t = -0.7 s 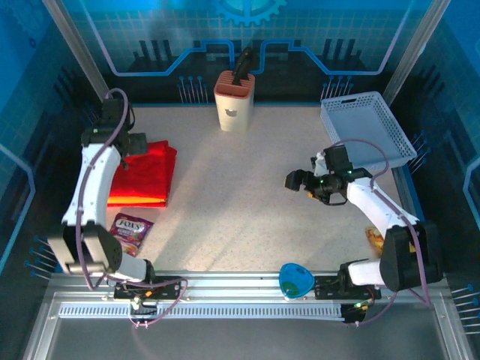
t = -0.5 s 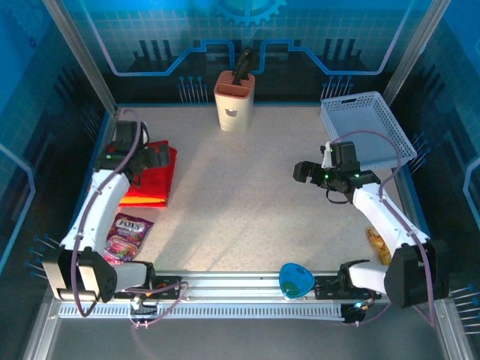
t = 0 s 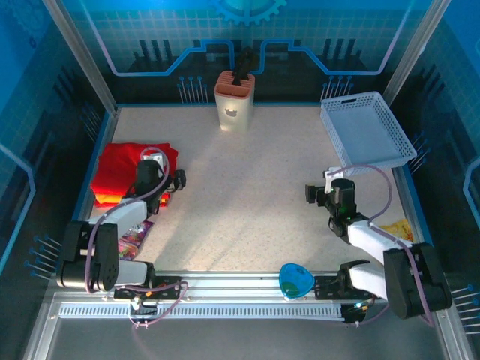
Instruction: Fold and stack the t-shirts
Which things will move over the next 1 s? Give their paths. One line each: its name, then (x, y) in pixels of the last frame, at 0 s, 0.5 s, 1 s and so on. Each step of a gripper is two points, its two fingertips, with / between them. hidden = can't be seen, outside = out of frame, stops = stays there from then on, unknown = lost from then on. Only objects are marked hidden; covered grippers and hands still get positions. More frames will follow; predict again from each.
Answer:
robot's right gripper: (312, 184)/(338, 182) (316, 174)/(343, 172) (315, 172)/(341, 170)

